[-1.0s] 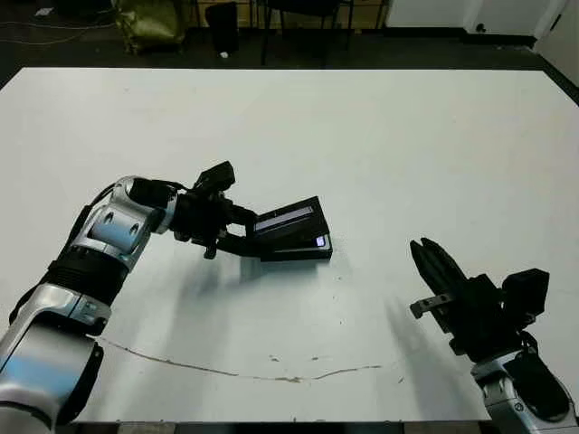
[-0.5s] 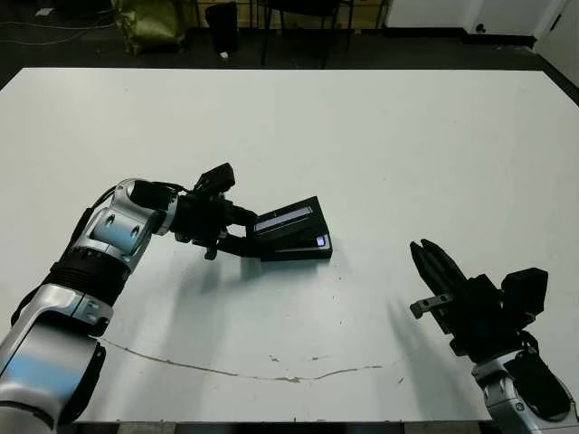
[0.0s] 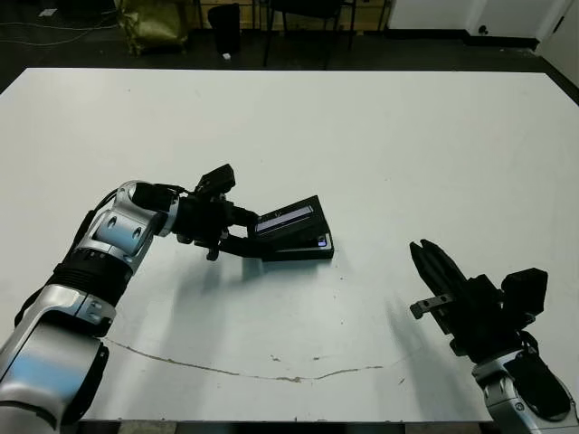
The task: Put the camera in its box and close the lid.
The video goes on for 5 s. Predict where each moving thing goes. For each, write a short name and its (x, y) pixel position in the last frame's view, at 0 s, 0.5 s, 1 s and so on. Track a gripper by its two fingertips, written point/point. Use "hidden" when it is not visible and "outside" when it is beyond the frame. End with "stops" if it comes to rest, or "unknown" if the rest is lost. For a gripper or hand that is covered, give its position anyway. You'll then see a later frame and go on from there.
black box lid: (288, 224) (283, 223) (279, 221) (278, 222) (284, 224) (290, 226) (295, 228) (300, 233) (302, 240) (299, 242) (297, 242)
left gripper: (274, 251)/(271, 223) (271, 254)/(267, 228) (268, 257)/(264, 232) (267, 259)/(264, 234) (270, 259)/(269, 232) (273, 259)/(274, 231) (277, 259)/(278, 231) (281, 259)/(282, 233) (286, 261)/(287, 234) (300, 269)/(300, 230) (323, 286)/(322, 224)

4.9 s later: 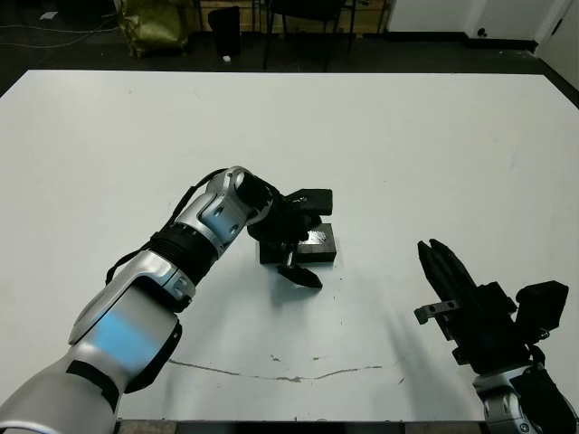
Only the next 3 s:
left gripper: (322, 287)/(321, 224) (326, 284)/(324, 223) (330, 281)/(327, 222) (335, 277)/(328, 220) (341, 262)/(321, 214) (342, 249)/(315, 204) (286, 212)/(261, 193)

